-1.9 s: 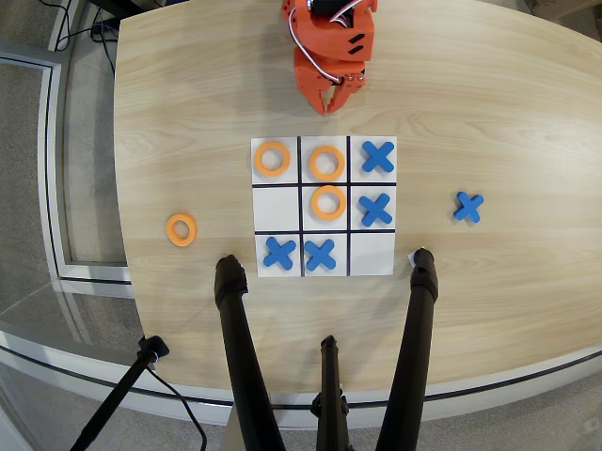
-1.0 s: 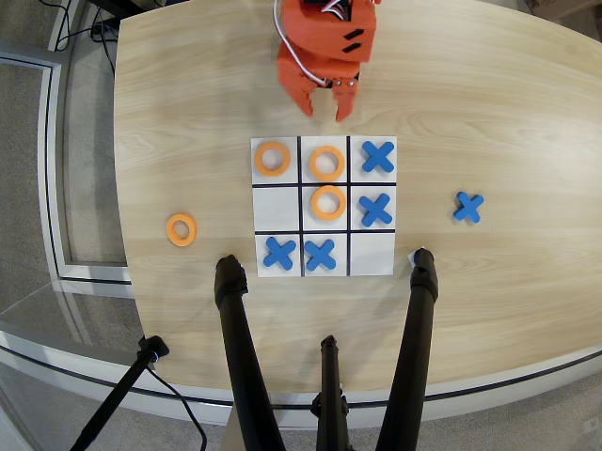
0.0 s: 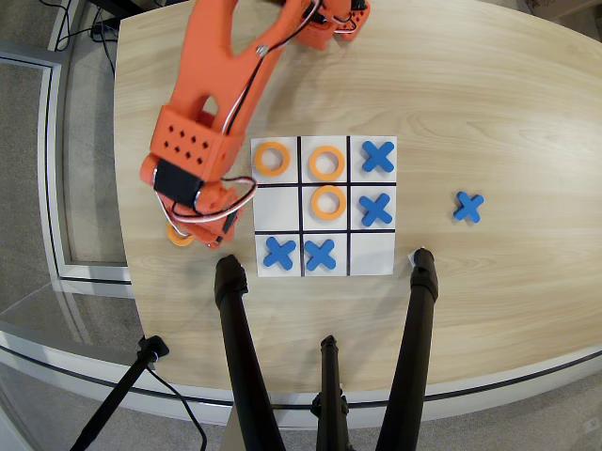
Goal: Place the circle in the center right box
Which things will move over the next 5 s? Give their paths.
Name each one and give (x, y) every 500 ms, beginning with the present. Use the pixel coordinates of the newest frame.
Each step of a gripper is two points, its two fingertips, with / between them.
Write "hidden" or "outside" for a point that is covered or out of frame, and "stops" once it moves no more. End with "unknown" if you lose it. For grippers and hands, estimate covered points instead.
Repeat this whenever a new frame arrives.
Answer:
gripper: (209, 223)/(221, 232) (209, 233)/(220, 241) (198, 240)/(209, 248) (207, 222)/(214, 226) (227, 215)/(227, 215) (297, 200)/(297, 200) (326, 159)/(326, 159) (275, 206)/(275, 206) (273, 199)/(273, 199) (276, 201)/(290, 207) (252, 218)/(272, 230)

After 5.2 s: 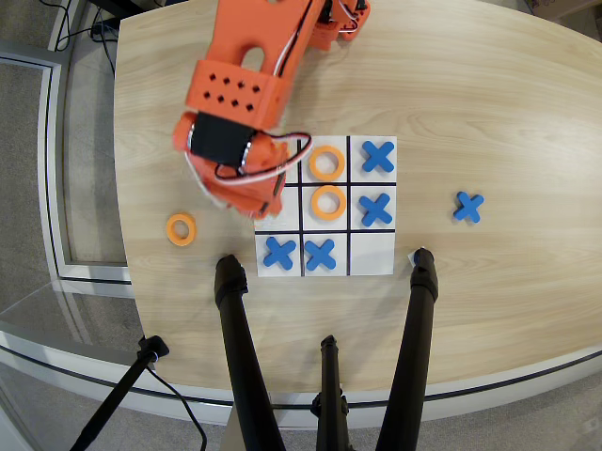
gripper: (247, 195)/(267, 209) (271, 133)/(293, 144) (280, 131)/(302, 141) (275, 142)/(298, 152) (235, 187)/(256, 200) (169, 238)/(186, 255) (168, 233)/(182, 248) (200, 233)/(215, 247) (189, 232)/(204, 247) (194, 228)/(207, 241) (196, 225)/(201, 229)

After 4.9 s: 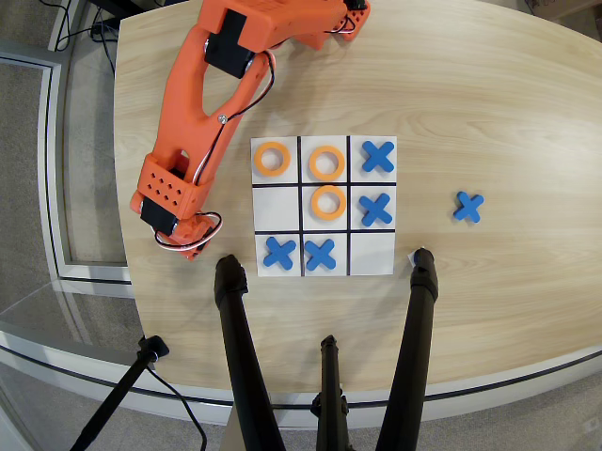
gripper: (195, 228)/(202, 234) (206, 222)/(206, 222) (232, 221)/(232, 221) (303, 172)/(303, 172) (310, 185)/(310, 185) (277, 210)/(277, 210) (273, 205)/(286, 211) (269, 202)/(273, 204) (289, 161)/(290, 161) (282, 171)/(282, 171) (184, 226)/(198, 240)

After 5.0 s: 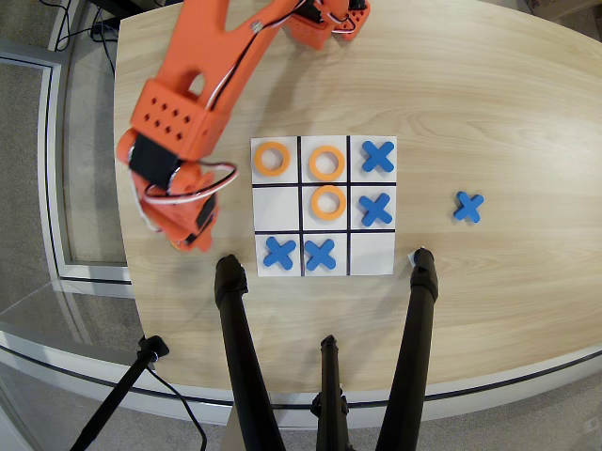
orange ring: (183, 234) hidden hidden hidden hidden hidden hidden (261, 203) (264, 198) (269, 198) (272, 203)
gripper: (184, 226)/(198, 240) (174, 241)/(203, 270) (179, 237)/(205, 265) (180, 231)/(206, 258) (175, 216)/(191, 235) (204, 213)/(207, 216) (219, 222)/(221, 224) (227, 239)/(229, 241) (287, 196)/(290, 198) (286, 198)/(289, 199) (286, 212)/(289, 214)

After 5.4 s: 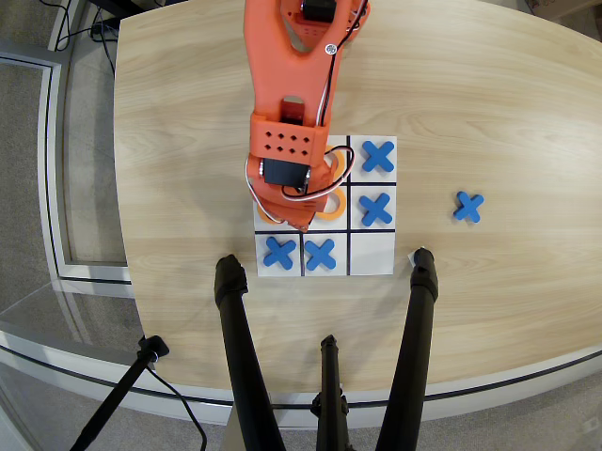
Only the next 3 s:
gripper: (287, 213)/(289, 215) (280, 221)/(292, 228) (258, 203)/(272, 213) (299, 143)/(314, 149) (306, 122)/(306, 122) (253, 80)/(253, 80) (235, 22)/(235, 22)

